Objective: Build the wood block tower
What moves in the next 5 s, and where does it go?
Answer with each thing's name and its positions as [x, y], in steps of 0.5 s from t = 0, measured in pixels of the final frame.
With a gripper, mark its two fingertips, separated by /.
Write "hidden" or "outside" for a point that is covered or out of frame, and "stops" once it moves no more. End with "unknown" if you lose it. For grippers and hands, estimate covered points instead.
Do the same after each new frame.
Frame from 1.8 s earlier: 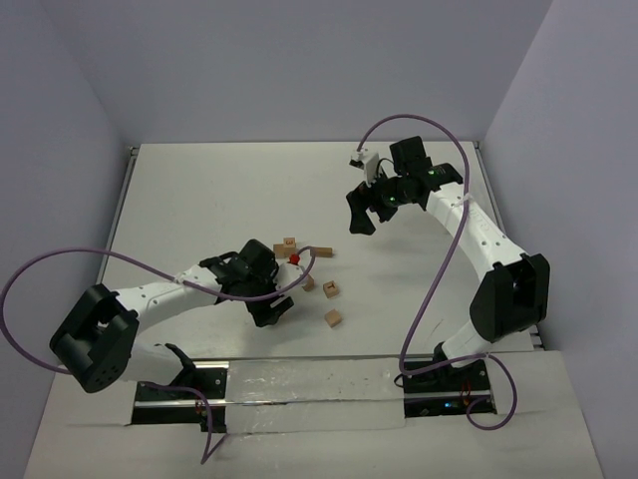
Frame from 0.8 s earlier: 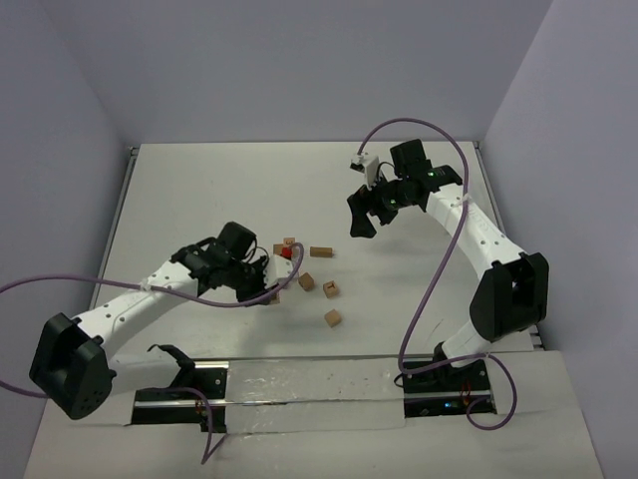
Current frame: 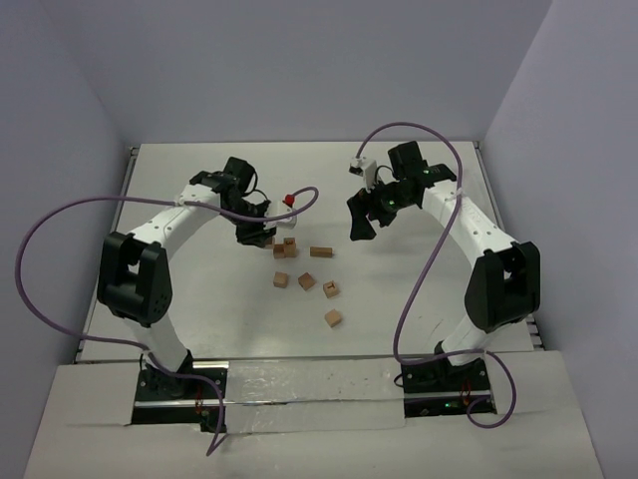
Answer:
robot's left gripper: [265, 237]/[264, 246] [268, 239]/[267, 248] [272, 240]/[271, 249] [274, 239]/[274, 248] [276, 240]/[275, 249] [277, 239]/[276, 250] [276, 234]/[274, 257] [210, 185]/[229, 214] [166, 209]/[198, 212] [170, 209]/[201, 212] [171, 207]/[201, 212]
robot's right gripper: [352, 237]/[369, 219] [355, 235]/[371, 218] [355, 235]/[372, 217] [355, 235]/[372, 218] [355, 235]/[372, 217] [355, 234]/[371, 217] [355, 234]/[371, 217] [336, 249]/[352, 229] [299, 277]/[318, 258] [299, 284]/[313, 270] [300, 281]/[308, 274]

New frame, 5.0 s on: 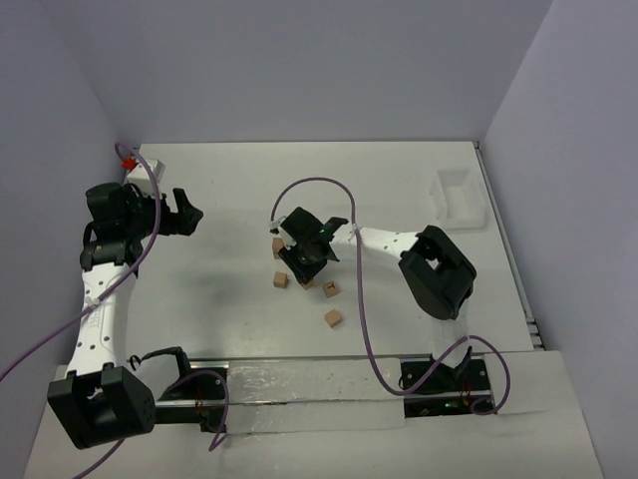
wooden cube: [306, 281] [304, 268] [302, 235] [295, 237] [293, 237] stops
robot's left gripper: [171, 207]/[201, 212] [178, 208]/[206, 214] [189, 209]/[213, 216] stops
robot's right gripper: [300, 281]/[308, 274] [302, 279]/[308, 270] [297, 235]/[299, 224] [291, 240]/[292, 230] [290, 239]/[290, 229] [289, 239]/[290, 229] [290, 240]/[290, 230] [290, 239]/[290, 230] [290, 240]/[290, 230] stops

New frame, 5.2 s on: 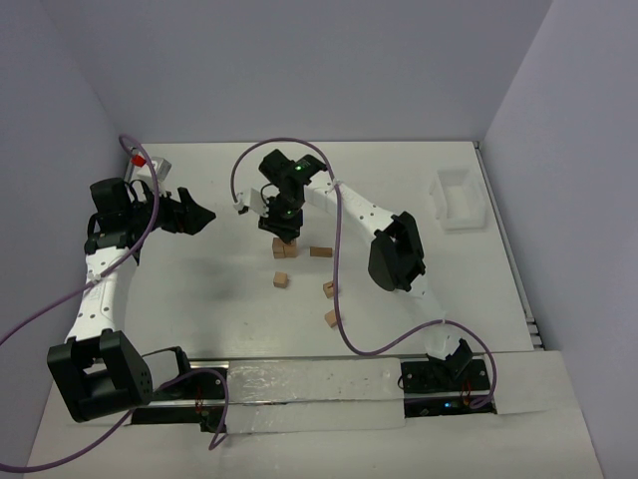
robot's left gripper: [190, 207]/[214, 213] [191, 207]/[215, 213] [191, 207]/[215, 213] [191, 207]/[215, 213] [191, 207]/[215, 213] [191, 207]/[215, 213] [192, 206]/[215, 220] [256, 267]/[258, 292] [272, 275]/[269, 295] [277, 265]/[275, 284] [283, 274]/[281, 284]
robot's right gripper: [286, 242]/[286, 233] [286, 243]/[286, 233] [286, 243]/[286, 233] [286, 243]/[286, 233] [286, 244]/[286, 234] [286, 250]/[286, 228] [281, 228]/[285, 200] [340, 202]/[355, 178] [348, 206]/[363, 185] stops

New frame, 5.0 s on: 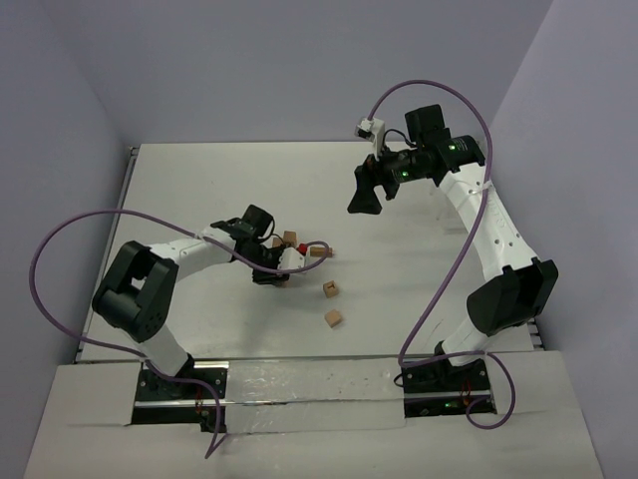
wooden cube: [281, 280] [270, 268] [260, 244] [264, 240] [270, 237] [275, 238] stops
robot's left gripper: [283, 274]/[281, 284] [271, 261]/[270, 271] [259, 238]/[259, 247] [266, 235]/[265, 244] [272, 234]/[271, 243] [277, 234]/[276, 243] [278, 234]/[277, 243] [279, 233]/[278, 243] [279, 229]/[277, 248] [276, 214]/[273, 245] [203, 190]/[227, 217]
robot's right gripper: [349, 209]/[362, 186] [349, 211]/[361, 188] [350, 213]/[361, 190] [349, 213]/[361, 190] [349, 213]/[361, 191] [349, 213]/[360, 192] [349, 214]/[360, 192] [349, 214]/[360, 192] [349, 214]/[361, 192] [347, 216]/[358, 193] [341, 267]/[355, 248]

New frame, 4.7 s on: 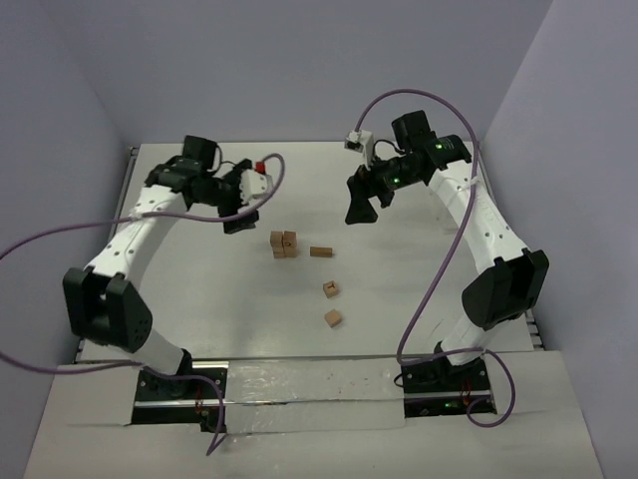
wooden cube with carved mark: [331, 289] [331, 289] [331, 289] [327, 289] [327, 288] [328, 288] [329, 288] [316, 267] hidden [296, 228] [293, 230]
robot's left gripper: [251, 193]/[255, 226] [191, 208]/[221, 225] [167, 210]/[201, 216] [167, 209]/[201, 215] [167, 208]/[201, 214] [166, 208]/[200, 214] [166, 209]/[200, 214] [178, 210]/[209, 219] [180, 203]/[208, 213] [180, 200]/[206, 209] [179, 199]/[204, 208]
robot's right gripper: [346, 222]/[358, 200] [330, 289]/[346, 269] [327, 287]/[341, 277] [323, 287]/[337, 277] [320, 279]/[334, 270] [320, 284]/[334, 277] [323, 290]/[335, 284] [313, 269]/[320, 261] [292, 224]/[296, 213] [295, 231]/[297, 221] [293, 233]/[295, 223]

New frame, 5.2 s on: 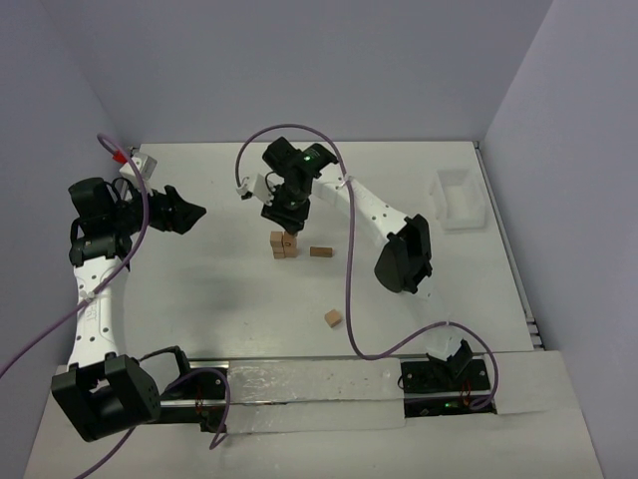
robot's left gripper: [179, 199]/[204, 208] [179, 199]/[204, 208] [178, 199]/[203, 208] [179, 199]/[204, 208] [179, 199]/[203, 208] [178, 199]/[203, 209] [283, 238]/[290, 265] [321, 303]/[307, 324] [337, 298]/[324, 315] [339, 310]/[329, 321] [320, 303]/[314, 312]
robot's right gripper: [291, 234]/[293, 223] [287, 237]/[289, 226] [288, 240]/[289, 229] [288, 239]/[289, 229] [287, 242]/[289, 224] [287, 240]/[293, 210] [366, 191]/[389, 168] [379, 209]/[401, 194] stops

